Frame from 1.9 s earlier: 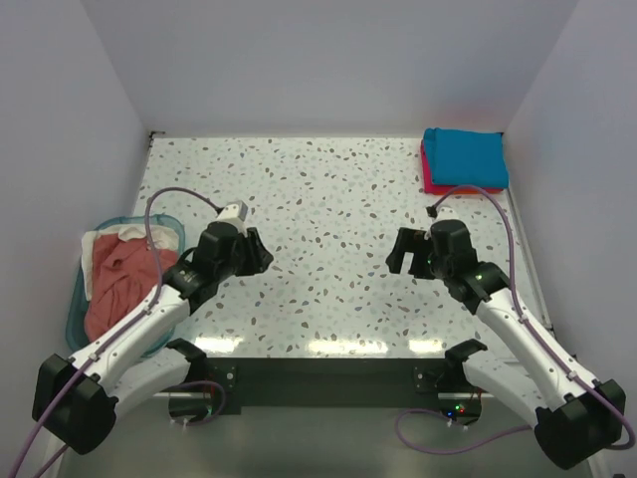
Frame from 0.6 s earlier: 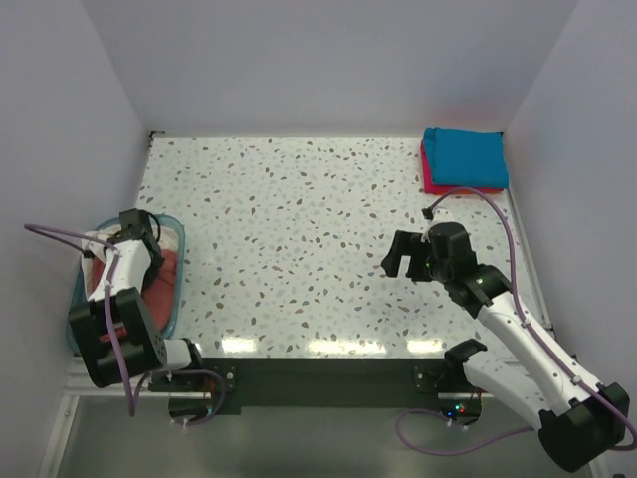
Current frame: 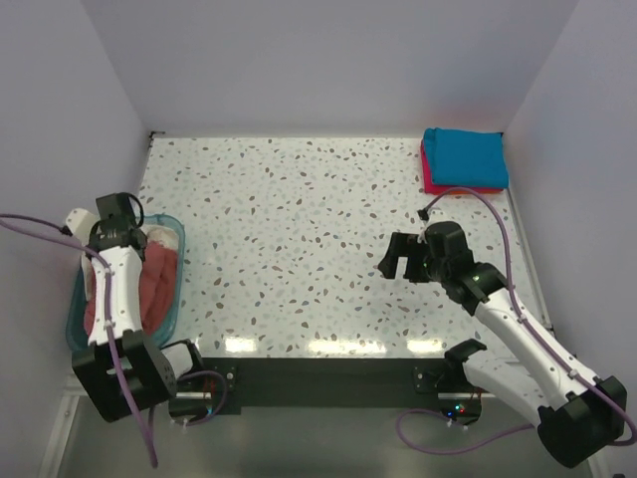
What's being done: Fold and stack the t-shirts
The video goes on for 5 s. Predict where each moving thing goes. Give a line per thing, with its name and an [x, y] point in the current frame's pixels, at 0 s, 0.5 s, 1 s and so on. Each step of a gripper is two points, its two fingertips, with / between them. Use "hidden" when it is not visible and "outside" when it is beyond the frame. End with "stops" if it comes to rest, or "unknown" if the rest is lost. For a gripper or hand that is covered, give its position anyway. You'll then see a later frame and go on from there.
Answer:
salmon red t-shirt: [129, 288] [126, 191] [216, 162] [302, 232] [315, 245] [315, 245] [316, 245] [317, 245] [320, 248] [321, 264] [319, 267]
robot's left gripper: [125, 262]/[125, 262] [84, 136]/[84, 136] [178, 61]/[178, 61] [327, 192]/[346, 192] [228, 215]/[242, 207] [231, 234]/[243, 226] [244, 227]/[254, 221] [268, 223]/[282, 219] [278, 247]/[278, 247] [274, 277]/[274, 277] [245, 249]/[260, 242]
robot's right gripper: [380, 265]/[411, 267] [379, 265]/[409, 267] [384, 249]/[416, 250] [391, 243]/[424, 248] [374, 251]/[406, 255] [392, 245]/[424, 252] [398, 225]/[424, 237] [406, 235]/[408, 235] [415, 240]/[415, 240] [426, 251]/[426, 251] [436, 253]/[436, 253]

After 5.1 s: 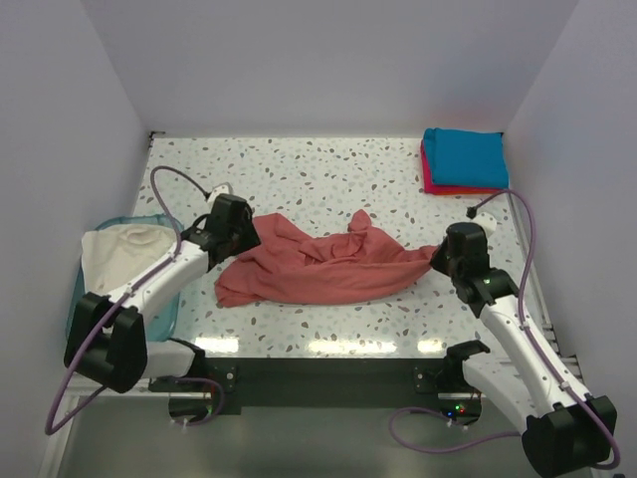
salmon red t-shirt: [318, 267] [318, 267] [318, 260] [305, 160] [308, 139] [307, 193] [307, 228] [308, 177] [298, 94] [319, 180] [314, 230]
robot's left gripper: [242, 246]/[258, 239] [244, 257]/[258, 250] [252, 222]/[252, 222] [210, 68]/[210, 68] [182, 59]/[182, 59] [190, 187]/[190, 187] [138, 106]/[138, 106] [198, 42]/[198, 42] [182, 13]/[182, 13] [232, 208]/[232, 208] [231, 255]/[232, 254]
robot's right gripper: [436, 253]/[436, 253] [433, 254]/[433, 254] [427, 236]/[427, 236] [417, 102]/[417, 102] [456, 84]/[456, 85] [447, 210]/[447, 210] [492, 123]/[493, 123] [437, 83]/[437, 83] [452, 63]/[452, 63] [430, 224]/[430, 224] [431, 264]/[431, 264]

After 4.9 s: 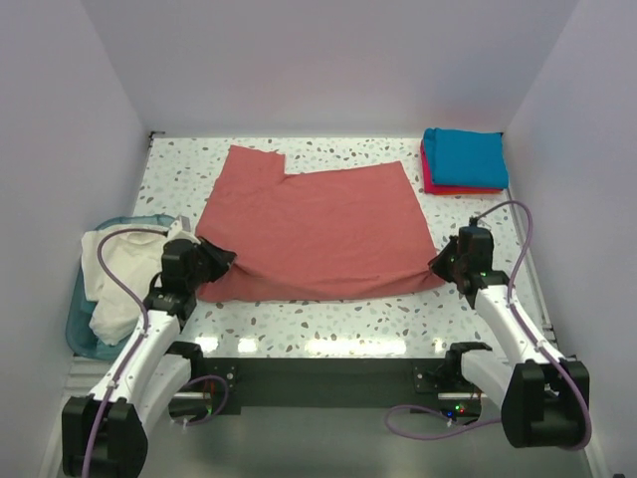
robot's left gripper: [233, 255]/[234, 254] [227, 241]/[228, 240] [220, 224]/[222, 223] [218, 236]/[228, 227] [226, 237]/[236, 230] [233, 234]/[233, 234] [223, 221]/[223, 221] [216, 226]/[216, 226] [192, 243]/[212, 223] [198, 292]/[212, 274] [206, 292]/[212, 285]
robot's right gripper: [431, 263]/[431, 263] [433, 253]/[433, 253] [431, 245]/[431, 245] [430, 229]/[430, 229] [426, 230]/[426, 230] [426, 231]/[426, 231] [427, 229]/[427, 229] [423, 218]/[428, 222] [424, 224]/[441, 235] [425, 256]/[440, 266] [427, 261]/[433, 265]

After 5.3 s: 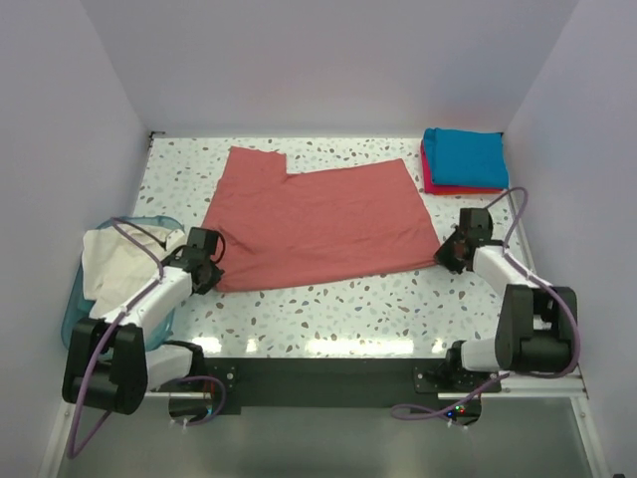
salmon red t-shirt: [317, 225] [327, 230] [327, 244] stops
robot's left gripper: [211, 282]/[211, 282] [212, 273]/[212, 273] [198, 255]/[219, 236] [229, 175]/[250, 166] [245, 157]/[262, 154] [258, 160]/[259, 160] [257, 164]/[257, 164] [255, 164]/[255, 164] [254, 163]/[254, 163] [254, 161]/[254, 161] [255, 155]/[255, 155]
robot's right gripper: [438, 260]/[438, 260] [456, 261]/[456, 261] [445, 244]/[462, 258] [415, 184]/[431, 192] [414, 166]/[428, 171] [416, 174]/[429, 176] [403, 187]/[415, 188] [415, 182]/[427, 186] [425, 179]/[436, 184] stops

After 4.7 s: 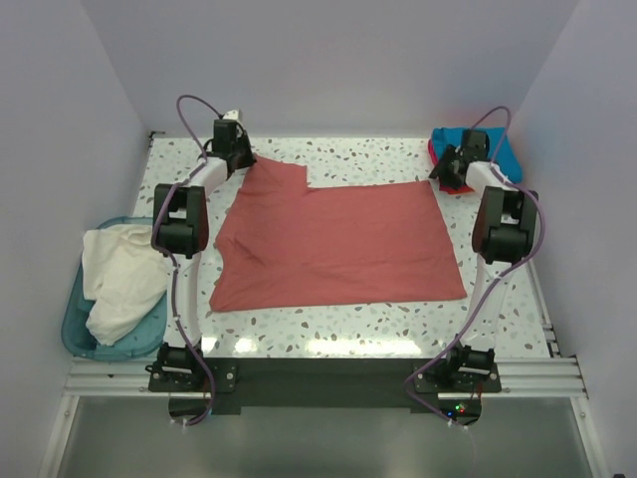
robot's left gripper: [255, 157]/[255, 157] [256, 155]/[256, 155] [256, 153]/[256, 153] [257, 153]/[257, 153] [254, 153]/[254, 153] [253, 154]/[253, 154] [252, 154]/[252, 154] [252, 154]/[252, 154] [252, 153]/[252, 153] [250, 138]/[250, 138] [248, 139]/[248, 139]
robot's right gripper: [431, 175]/[441, 182] [424, 174]/[436, 178] [421, 177]/[432, 180] [425, 180]/[428, 181] [430, 179]/[440, 182] [431, 179]/[442, 183] [428, 166]/[440, 171] [416, 178]/[426, 181] [420, 179]/[421, 180] [420, 180]/[420, 180] [427, 178]/[427, 178]

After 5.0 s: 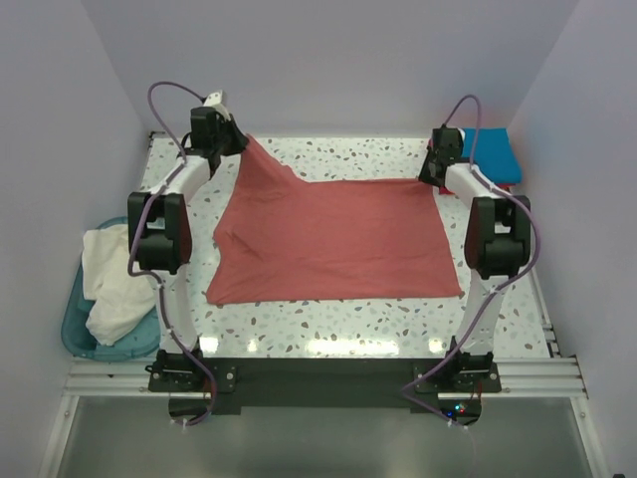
salmon red t-shirt: [328, 235] [328, 238] [330, 250] [332, 258] [332, 258] [332, 254] [331, 250] [333, 234] [331, 228] [333, 229] [303, 243]
robot's left gripper: [248, 139]/[248, 139] [238, 154]/[238, 154] [229, 190]/[229, 190] [227, 229]/[227, 229] [215, 246]/[225, 236] [238, 237]/[241, 234] [243, 233]/[246, 230] [270, 161]/[292, 152] [253, 151]/[264, 144] [249, 202]/[253, 200] [238, 179]/[252, 172]
robot's right gripper: [428, 178]/[428, 178] [434, 195]/[434, 195] [438, 220]/[438, 220] [441, 238]/[441, 238] [431, 229]/[444, 237] [415, 234]/[427, 239] [410, 260]/[420, 264] [333, 269]/[347, 270] [381, 235]/[395, 237] [386, 266]/[400, 267] [319, 306]/[333, 303]

